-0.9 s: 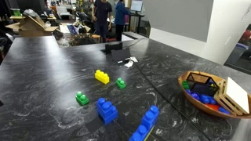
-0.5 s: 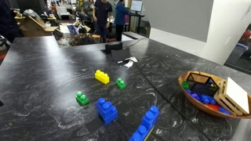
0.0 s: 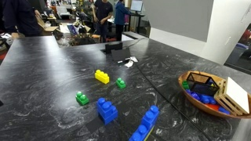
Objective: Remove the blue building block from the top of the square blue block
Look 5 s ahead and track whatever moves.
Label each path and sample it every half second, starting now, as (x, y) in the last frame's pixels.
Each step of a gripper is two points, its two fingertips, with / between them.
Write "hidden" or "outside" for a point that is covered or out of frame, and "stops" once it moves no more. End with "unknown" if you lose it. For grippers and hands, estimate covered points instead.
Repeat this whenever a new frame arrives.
gripper: outside (3, 109)/outside (15, 117)/(21, 99) (14, 118)/(22, 98) (36, 115)/(48, 95) (57, 107)/(74, 90) (57, 106)/(75, 89) (64, 105)/(86, 90) (82, 107)/(103, 94) (92, 109)/(113, 96) (95, 109)/(115, 97)

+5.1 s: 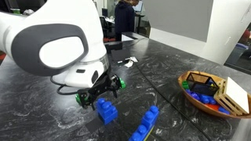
blue two-stud building block: (104, 108) (104, 108) (104, 108) (104, 108) (105, 107) (105, 103) (100, 97) (80, 97) (68, 107) (65, 114) (64, 116)
gripper: (95, 109)/(115, 98) (96, 113)/(113, 102) (100, 110)/(108, 105) (100, 111)/(107, 106) (100, 111)/(107, 106) (101, 107)/(108, 102) (97, 99)/(104, 93) (76, 98)/(83, 93) (63, 111)/(71, 105) (59, 118)/(67, 112) (57, 111)/(75, 96)

